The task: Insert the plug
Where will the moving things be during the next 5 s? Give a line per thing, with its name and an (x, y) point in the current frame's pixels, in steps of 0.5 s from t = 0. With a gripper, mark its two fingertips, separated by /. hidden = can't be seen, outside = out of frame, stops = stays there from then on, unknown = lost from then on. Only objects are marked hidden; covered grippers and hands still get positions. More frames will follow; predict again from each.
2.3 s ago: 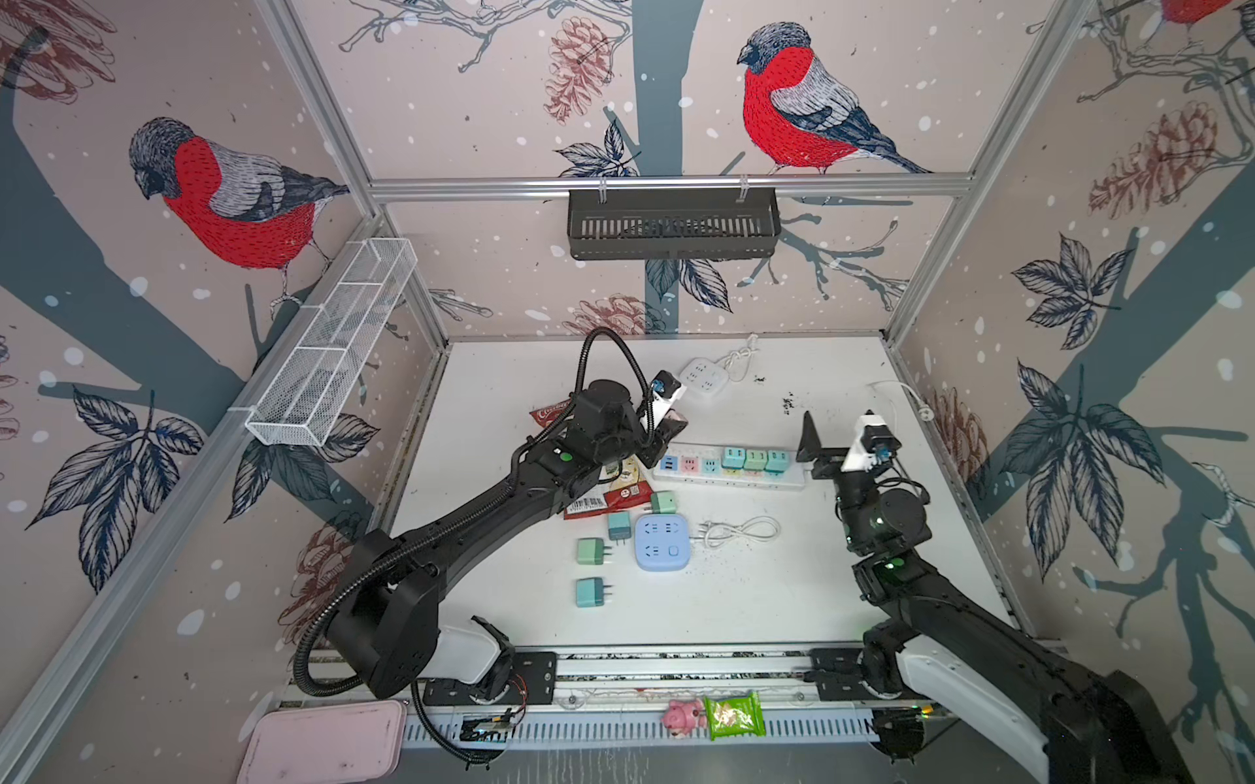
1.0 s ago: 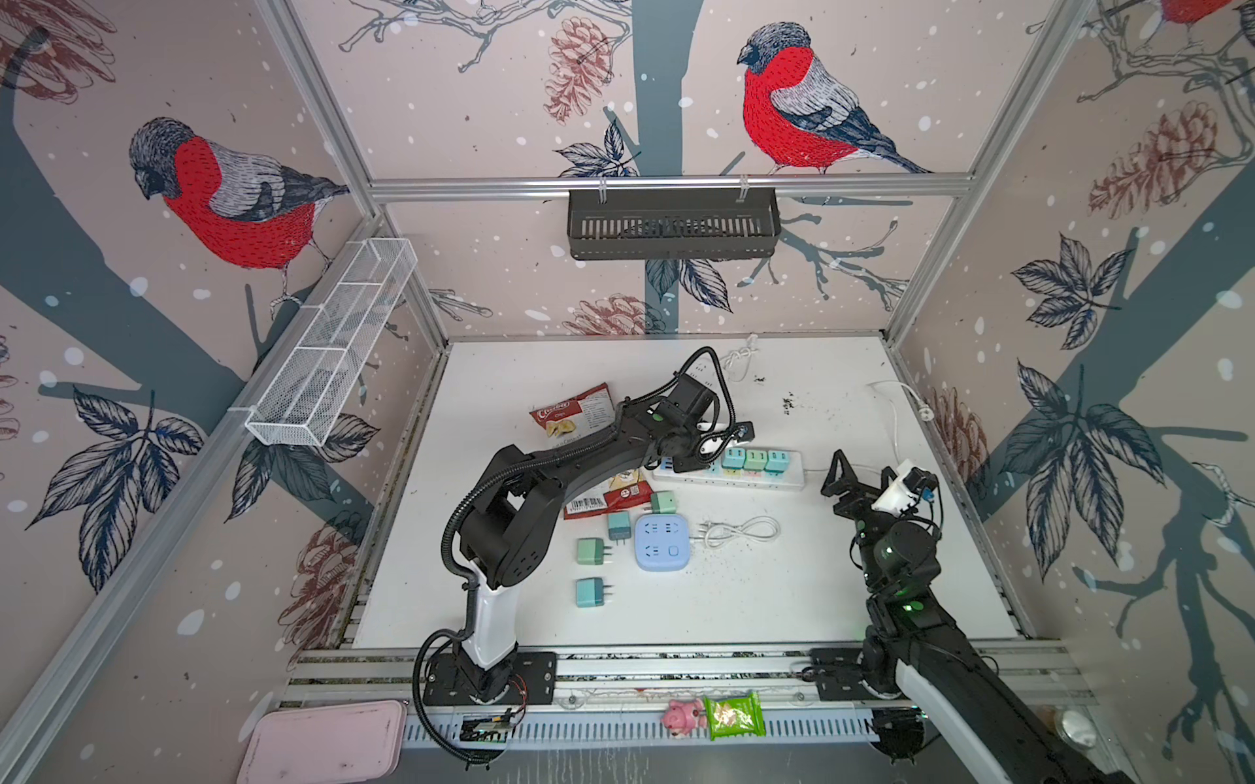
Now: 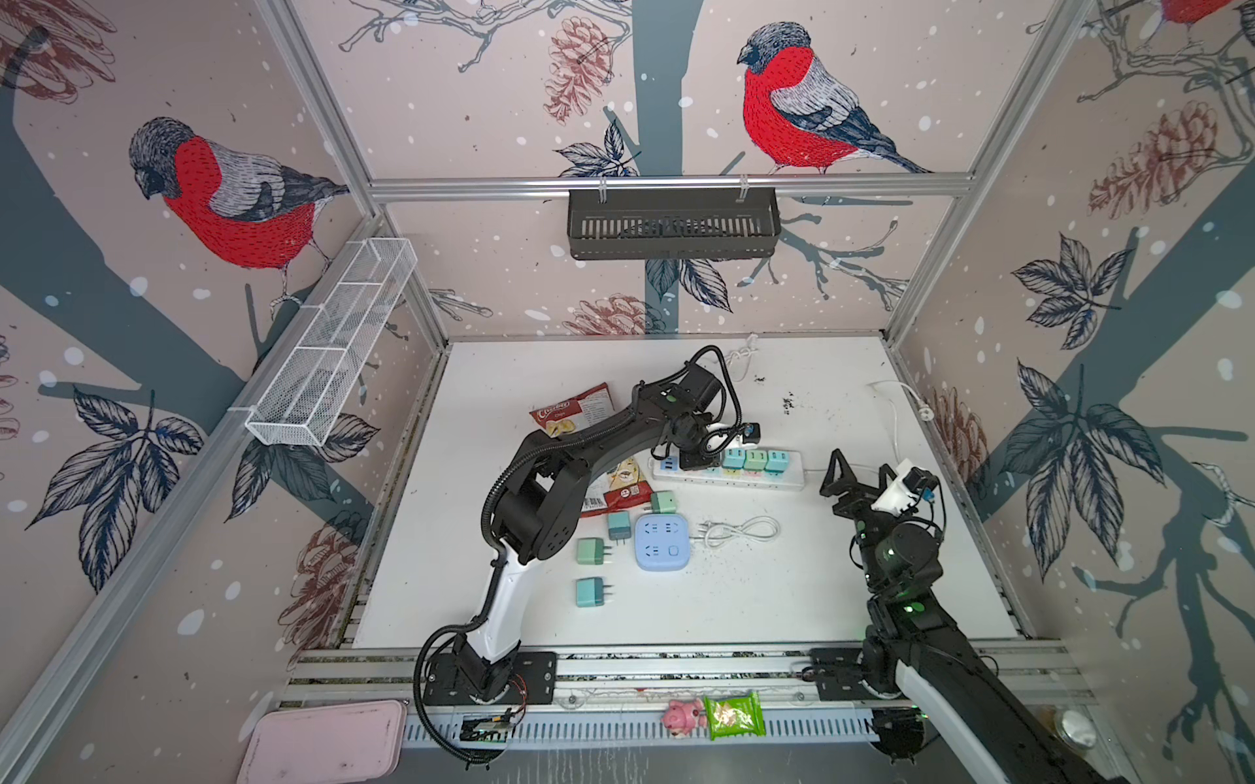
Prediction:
robot's left gripper: (718, 451)/(719, 465) (722, 450)/(722, 463) (720, 453)/(721, 466) (716, 448)/(718, 470) (713, 426)/(722, 480) (604, 369)/(657, 399) (590, 353)/(645, 360) (604, 354)/(657, 365) (598, 362)/(650, 368) (592, 361)/(645, 366) (586, 360)/(640, 364)
robot's right gripper: (836, 452)/(881, 466) (835, 452)/(880, 465) (835, 451)/(880, 465) (836, 451)/(881, 464) (846, 448)/(891, 464) (818, 445)/(856, 459) (721, 437)/(755, 440) (667, 475)/(704, 473) (652, 493)/(688, 487) (643, 500)/(679, 493) (667, 504)/(706, 498)

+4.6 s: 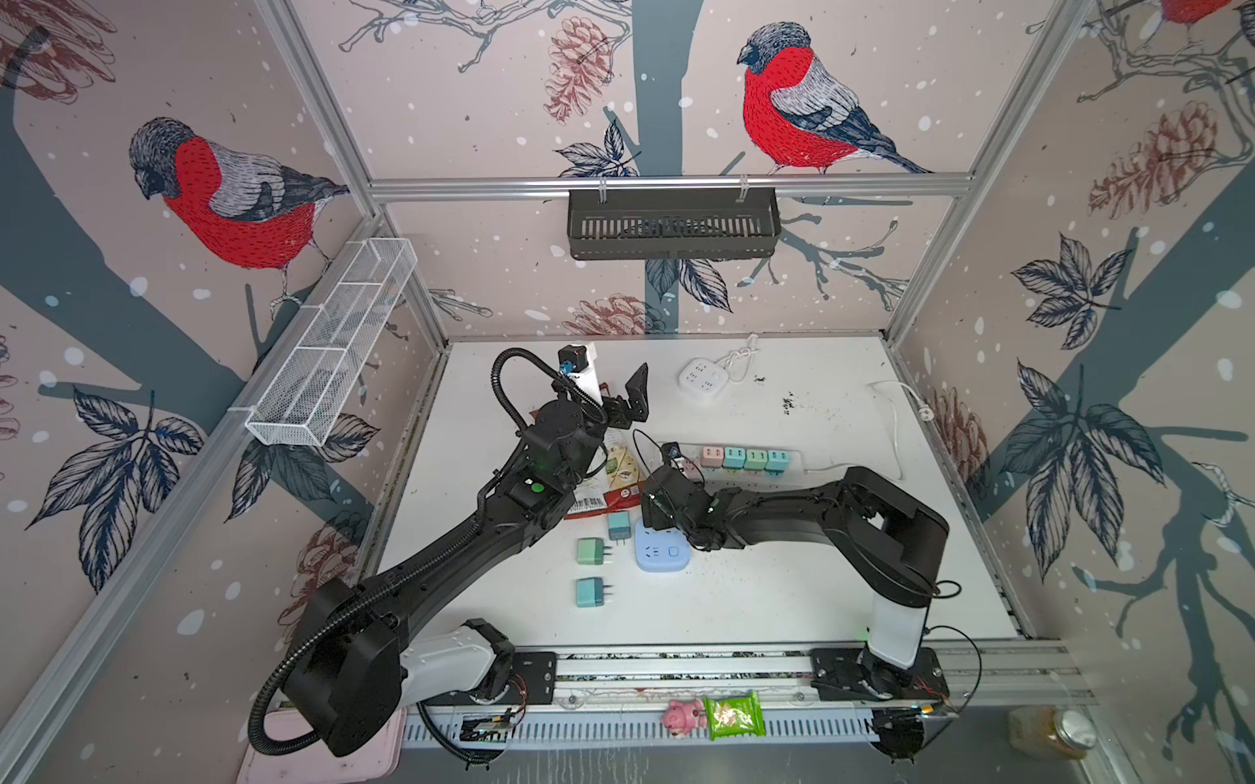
green plug adapter: hidden hidden (700, 494) hidden hidden hidden (735, 461) (751, 446) (746, 432) (774, 454) (777, 466)
robot's left gripper: (592, 361)/(644, 365) (586, 360)/(640, 364) (590, 360)/(643, 366) (591, 359)/(644, 366) (594, 360)/(647, 367) (594, 360)/(647, 367) (598, 358)/(649, 368) (625, 364)/(665, 382) (634, 370)/(671, 395) (674, 372)/(702, 400) (737, 417)/(754, 450)
robot's right gripper: (644, 500)/(680, 493) (672, 504)/(712, 499) (703, 507)/(745, 506) (688, 496)/(730, 493) (689, 500)/(724, 496) (688, 491)/(708, 489) (699, 484)/(720, 482) (748, 440)/(771, 437) (714, 421)/(734, 405) (761, 453)/(783, 439) (761, 465)/(783, 449)

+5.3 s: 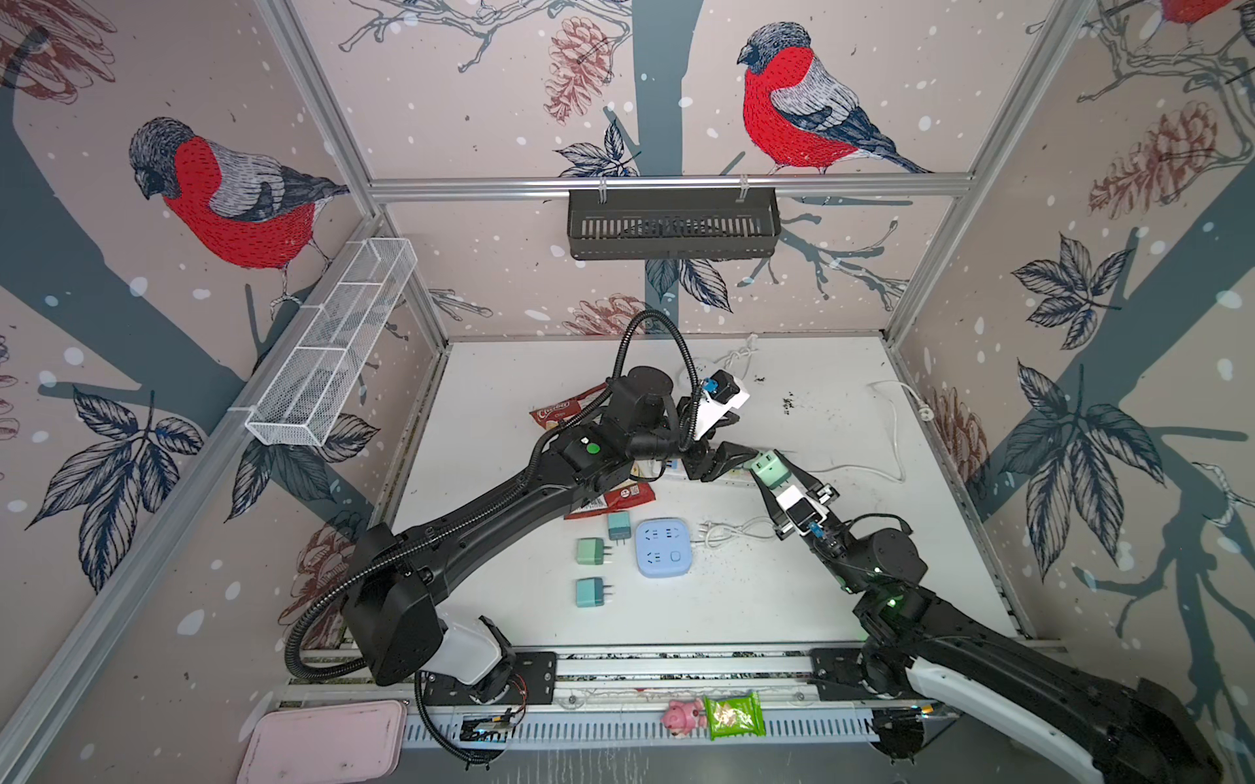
green plug adapter: (769, 468) (771, 470) (771, 470) (771, 470) (774, 472) (777, 471) (763, 454) (709, 405) (702, 414) hidden hidden
robot's left gripper: (740, 420)/(757, 454) (746, 426)/(762, 459) (755, 438)/(771, 473) (765, 445)/(779, 479) (773, 457)/(783, 487) (778, 470)/(783, 487) (755, 444)/(760, 457) (701, 397)/(709, 406) (701, 404)/(707, 417) (681, 417)/(687, 429) (673, 431)/(677, 444)
robot's right gripper: (752, 469)/(773, 452) (751, 471)/(773, 454) (750, 472)/(771, 455) (752, 471)/(773, 454) (754, 474)/(775, 457) (758, 478)/(779, 462) (743, 491)/(794, 451) (763, 457)/(820, 425) (810, 419)/(858, 425) (848, 413)/(890, 433) (852, 420)/(892, 439)

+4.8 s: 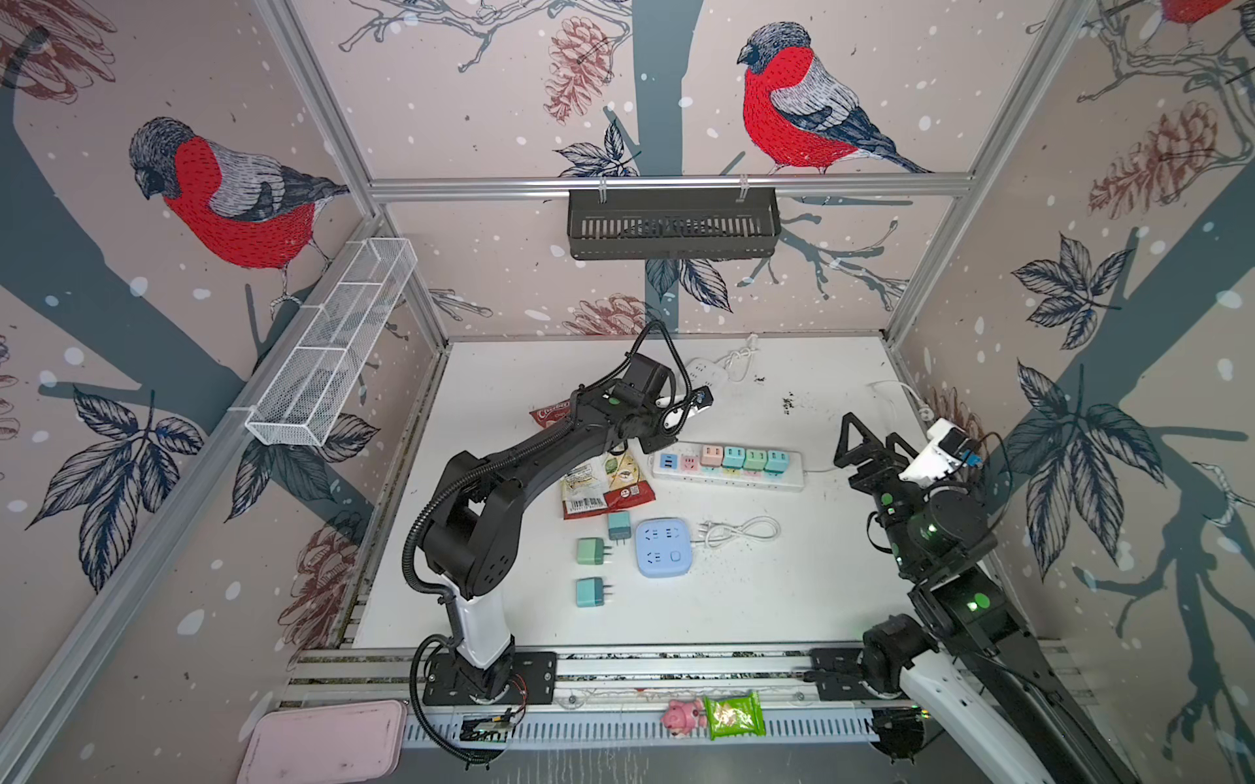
robot's left gripper: (671, 418)/(675, 431) (684, 440)/(686, 453) (689, 442)/(690, 455) (693, 449)/(694, 461) (693, 449)/(694, 461) (693, 449)/(694, 461) (698, 414)/(702, 458) (676, 346)/(698, 389) (608, 326)/(653, 351) (544, 378)/(593, 374) (498, 483)/(546, 469)
robot's right gripper: (848, 415)/(889, 434) (843, 423)/(885, 445) (847, 425)/(890, 447) (848, 425)/(891, 446) (851, 425)/(893, 446) (849, 426)/(891, 447) (835, 433)/(881, 456) (839, 440)/(883, 459) (841, 437)/(887, 457) (728, 430)/(767, 443) (645, 499)/(690, 491)

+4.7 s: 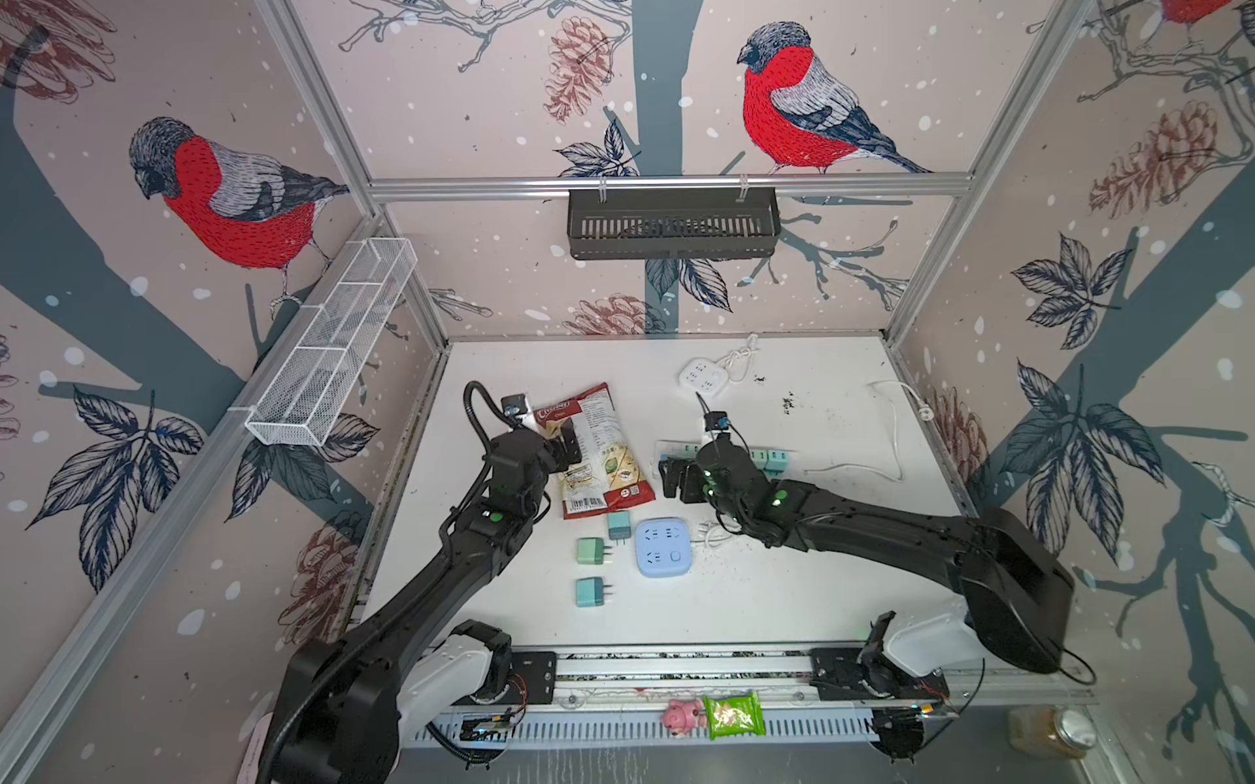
blue square power socket: (663, 547) (668, 556) (678, 566) (697, 575) (698, 574) (697, 573) (688, 568) (692, 573) (735, 595) (729, 588) (716, 577)
robot's left gripper: (519, 429)/(569, 421) (492, 493)/(539, 475) (493, 500)/(537, 478) (502, 496)/(547, 478) (508, 496)/(553, 479) stops
robot's right gripper: (662, 463)/(705, 463) (640, 516)/(686, 503) (645, 544)/(690, 523) (657, 543)/(706, 522) (733, 533)/(782, 536) (724, 532)/(768, 539) (696, 519)/(735, 520) (703, 523)/(724, 521) (727, 541)/(732, 540) (702, 539)/(707, 537) (698, 524)/(710, 520)

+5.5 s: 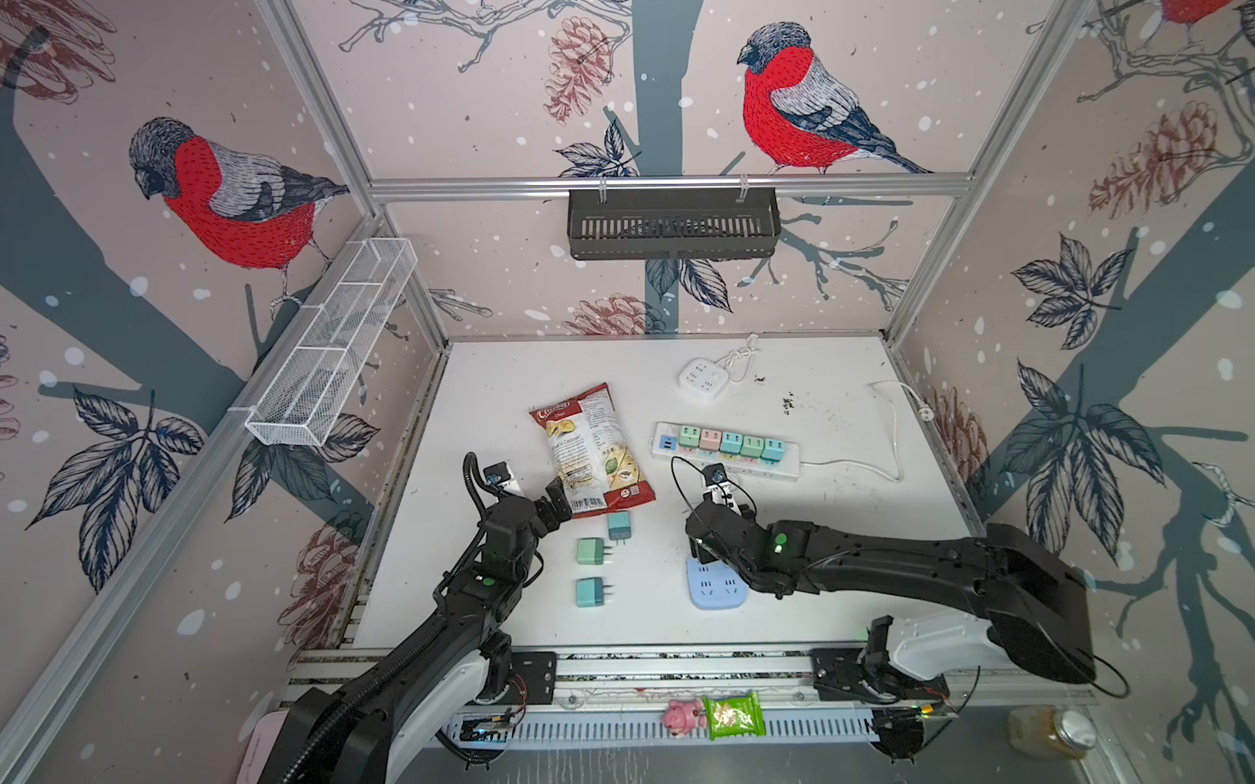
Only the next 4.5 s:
teal plug adapter: (620, 525) (620, 525) hidden hidden hidden hidden hidden (647, 480) (696, 473) (696, 495)
robot's left gripper: (514, 495)/(558, 479) (504, 508)/(548, 490) (505, 509)/(548, 493) (506, 511)/(549, 494) (506, 509)/(549, 493) (506, 509)/(549, 492) (507, 508)/(549, 493) (497, 509)/(539, 490) (502, 501)/(540, 479) (543, 474)/(581, 476)
robot's right gripper: (688, 522)/(722, 513) (654, 533)/(688, 521) (619, 533)/(653, 521) (603, 536)/(637, 523) (603, 532)/(626, 523) (607, 528)/(627, 520) (613, 513)/(632, 503) (629, 479)/(647, 466) (683, 471)/(702, 456) (679, 501)/(694, 480)

